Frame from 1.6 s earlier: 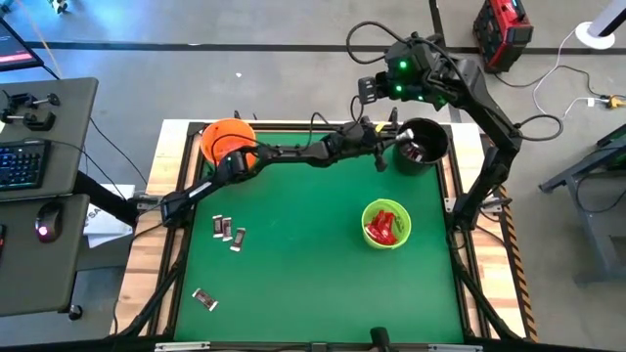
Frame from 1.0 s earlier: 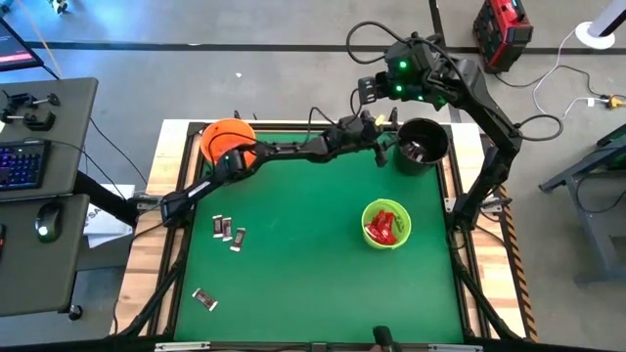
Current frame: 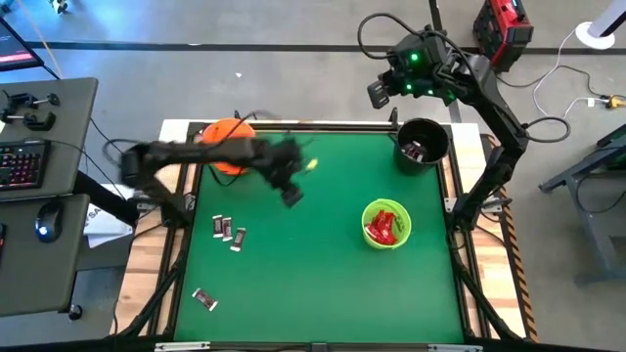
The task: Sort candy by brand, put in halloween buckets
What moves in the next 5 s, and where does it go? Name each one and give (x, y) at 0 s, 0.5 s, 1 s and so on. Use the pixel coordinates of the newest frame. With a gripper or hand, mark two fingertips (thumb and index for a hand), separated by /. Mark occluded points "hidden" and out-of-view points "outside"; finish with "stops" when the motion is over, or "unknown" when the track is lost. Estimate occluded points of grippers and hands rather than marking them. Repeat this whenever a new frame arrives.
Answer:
black plastic bucket: (422, 146) (422, 146) (422, 146) (422, 146) (422, 146) (422, 146) (422, 146) (417, 145) (413, 144) stops
brown chocolate bar: (238, 240) (238, 240) (238, 240) (240, 241) (243, 242) (247, 240) (272, 203) (283, 192) (293, 181) (301, 163) (355, 156)
robot's left gripper: (294, 187)/(299, 195) (225, 232)/(235, 238) (234, 233)/(242, 239) (233, 235)/(242, 240) (239, 237)/(248, 241) (247, 234)/(247, 234) (270, 198)/(270, 198) (289, 174)/(289, 174) (293, 172)/(293, 172) (296, 159)/(296, 159) (350, 151)/(350, 151)
robot's right gripper: (379, 77)/(379, 77) (375, 96)/(375, 96) (372, 125)/(372, 125) (371, 129)/(371, 129) (372, 128)/(372, 128) (374, 125)/(374, 125) (397, 130)/(397, 130) (402, 137)/(402, 137) (391, 138)/(391, 138) (389, 126)/(389, 126) (403, 95)/(403, 95)

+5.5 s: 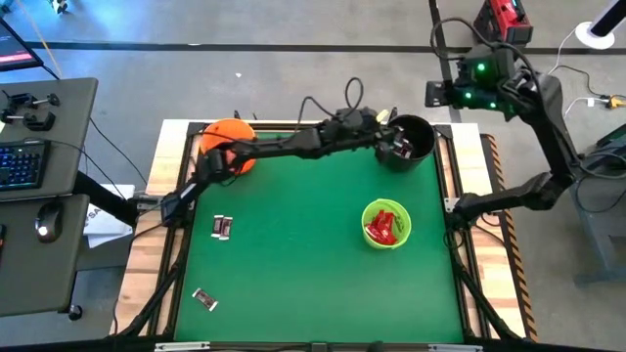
brown chocolate bar: (226, 229) (226, 229) (226, 229) (226, 229) (226, 229) (229, 229) (260, 217) (332, 166) (374, 148) (400, 139) (401, 143)
robot's left gripper: (395, 132)/(395, 132) (396, 130)/(399, 133) (339, 144)/(345, 154) (266, 219)/(274, 229) (221, 229)/(232, 232) (224, 229)/(235, 232) (257, 226)/(257, 226) (335, 172)/(335, 172) (392, 158)/(392, 158) (394, 135)/(398, 141) (374, 140)/(379, 151)
robot's right gripper: (431, 91)/(431, 91) (426, 98)/(426, 98) (428, 99)/(428, 99) (431, 101)/(431, 101) (432, 100)/(432, 100) (431, 100)/(431, 100) (427, 101)/(427, 101) (424, 104)/(424, 104) (425, 102)/(425, 102) stops

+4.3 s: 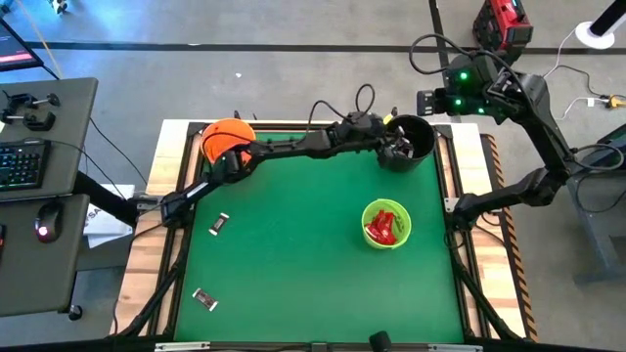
brown chocolate bar: (219, 224) (219, 224) (219, 224) (219, 224) (219, 224) (217, 223) (219, 226) (222, 230) (249, 219) (311, 184) (372, 149)
robot's left gripper: (396, 138)/(397, 139) (395, 127)/(401, 136) (310, 171)/(315, 182) (266, 209)/(272, 220) (214, 222)/(224, 228) (215, 218)/(225, 225) (216, 213)/(226, 220) (216, 219)/(224, 225) (256, 227)/(256, 227) (334, 169)/(334, 169) (400, 129)/(400, 129)

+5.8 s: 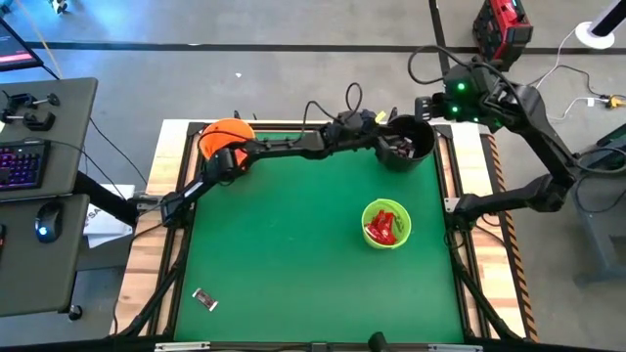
brown chocolate bar: (204, 299) (204, 299) (204, 299) (204, 299) hidden hidden hidden (323, 170) (375, 145) (396, 138) (400, 142)
robot's left gripper: (393, 129)/(399, 136) (340, 158)/(344, 167) (255, 229)/(256, 241) (208, 282)/(201, 294) (209, 290)/(202, 303) (210, 291)/(207, 296) (245, 255)/(245, 255) (328, 160)/(328, 160) (379, 149)/(379, 149) (395, 125)/(396, 125) (395, 126)/(401, 134)
robot's right gripper: (426, 102)/(426, 102) (424, 109)/(424, 109) (418, 120)/(418, 120) (415, 118)/(415, 118) (415, 118)/(415, 118) (415, 118)/(415, 118) (415, 120)/(415, 120) (414, 118)/(414, 118) (416, 111)/(416, 111) stops

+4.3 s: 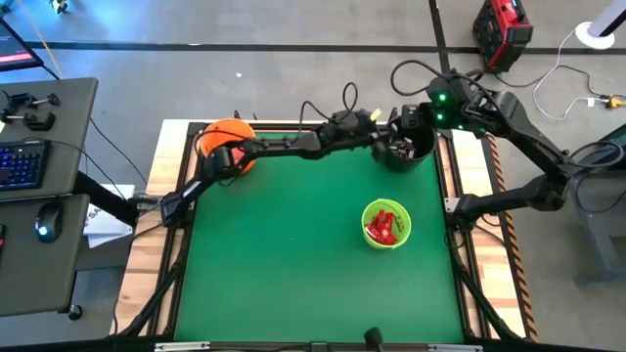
brown chocolate bar: (394, 136) (398, 140) (402, 145) (405, 148) hidden hidden (405, 148) stops
robot's left gripper: (393, 132)/(393, 133) (397, 128)/(401, 135) (377, 133)/(382, 143) (317, 149)/(317, 150) (264, 185)/(264, 185) (243, 194)/(243, 194) (244, 199)/(244, 199) stops
robot's right gripper: (413, 113)/(413, 113) (413, 113)/(413, 113) (414, 112)/(414, 112) (412, 125)/(412, 125) (400, 146)/(400, 146) (392, 160)/(392, 160) (402, 199)/(402, 199) (406, 191)/(406, 191) (407, 211)/(407, 211) (394, 212)/(394, 212) (396, 211)/(396, 211)

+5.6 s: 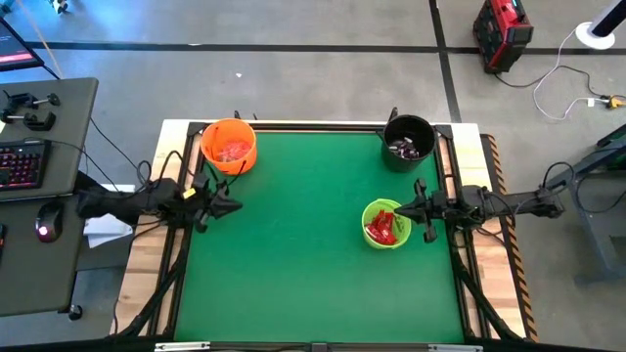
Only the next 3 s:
human hand: outside outside outside outside (14, 262)/(42, 249) (20, 247)/(41, 233) (29, 228)/(40, 212)

